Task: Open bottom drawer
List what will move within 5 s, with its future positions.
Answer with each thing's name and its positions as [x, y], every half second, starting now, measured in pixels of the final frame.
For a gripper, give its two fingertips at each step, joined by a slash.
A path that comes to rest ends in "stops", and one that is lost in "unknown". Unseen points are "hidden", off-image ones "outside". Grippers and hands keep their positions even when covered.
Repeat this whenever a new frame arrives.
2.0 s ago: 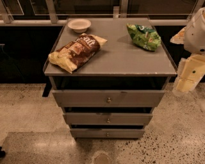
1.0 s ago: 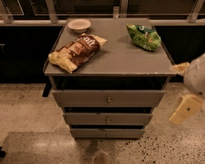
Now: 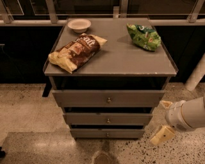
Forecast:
robot gripper with yellow fingers: [160, 102]/[151, 144] [163, 119]/[146, 157] [164, 129]/[143, 163] [163, 136]/[141, 163] [162, 140]/[139, 163] [156, 142]/[134, 163] [145, 141]/[126, 160] [145, 142]/[126, 160] [142, 141]/[125, 157] [138, 139]/[124, 153] [135, 137]/[123, 149]

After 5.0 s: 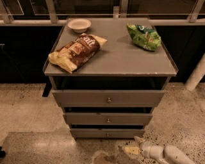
robot gripper with yellow fingers: [135, 137]/[123, 149] [129, 139]/[126, 145] [128, 141]/[127, 143] [126, 140]/[126, 143] [123, 138]/[122, 141] [119, 137]/[118, 139] [120, 133]/[119, 135] [119, 132]/[119, 134] [119, 129]/[119, 132] [121, 126]/[120, 128] [121, 125]/[121, 127]

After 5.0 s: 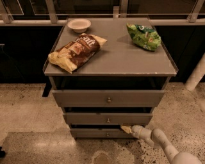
robot gripper with yellow fingers: [121, 125]/[121, 127] [120, 126]/[120, 128] [120, 126]/[120, 129] [121, 127]/[120, 129] [123, 129]/[122, 132] [123, 126]/[123, 129] [123, 126]/[122, 128] [122, 127]/[121, 129] [122, 128]/[121, 131] stops

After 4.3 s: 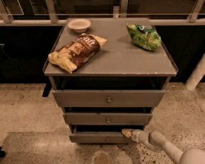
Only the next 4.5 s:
gray drawer with metal knob: [107, 135] [107, 135] [107, 135] [107, 136] [107, 137] [107, 138] [107, 140] [107, 142] [107, 145] [107, 146]
robot gripper with yellow fingers: [122, 129]/[122, 132] [122, 129]/[121, 132] [121, 129]/[120, 132] [120, 130]/[120, 132] [122, 132]/[121, 135] [122, 135]/[122, 138] [123, 139]/[123, 141] [124, 143]/[123, 145] [124, 147]/[123, 150] [125, 150]/[124, 153]

